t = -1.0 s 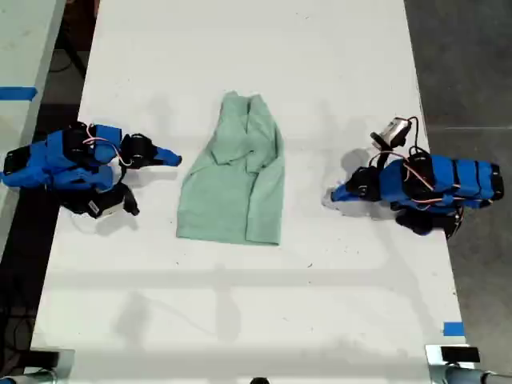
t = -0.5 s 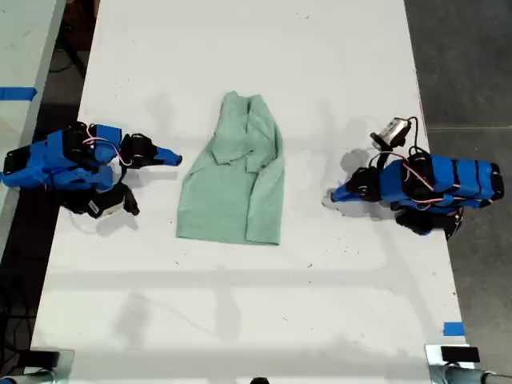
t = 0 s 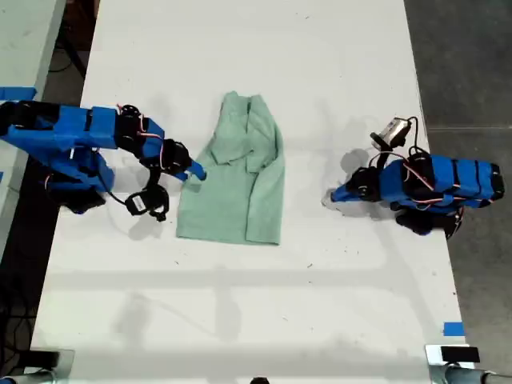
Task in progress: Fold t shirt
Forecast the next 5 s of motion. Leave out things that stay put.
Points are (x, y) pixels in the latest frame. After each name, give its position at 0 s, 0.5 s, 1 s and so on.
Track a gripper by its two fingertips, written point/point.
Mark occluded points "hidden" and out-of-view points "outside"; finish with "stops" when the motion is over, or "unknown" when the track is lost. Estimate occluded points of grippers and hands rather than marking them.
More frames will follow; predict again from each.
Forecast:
robot's left gripper: (197, 180)/(206, 180) (190, 191)/(200, 191) (195, 193)/(196, 193) (233, 189)/(234, 189) (245, 185)/(251, 185) (204, 148)/(204, 148) (182, 167)/(182, 167) stops

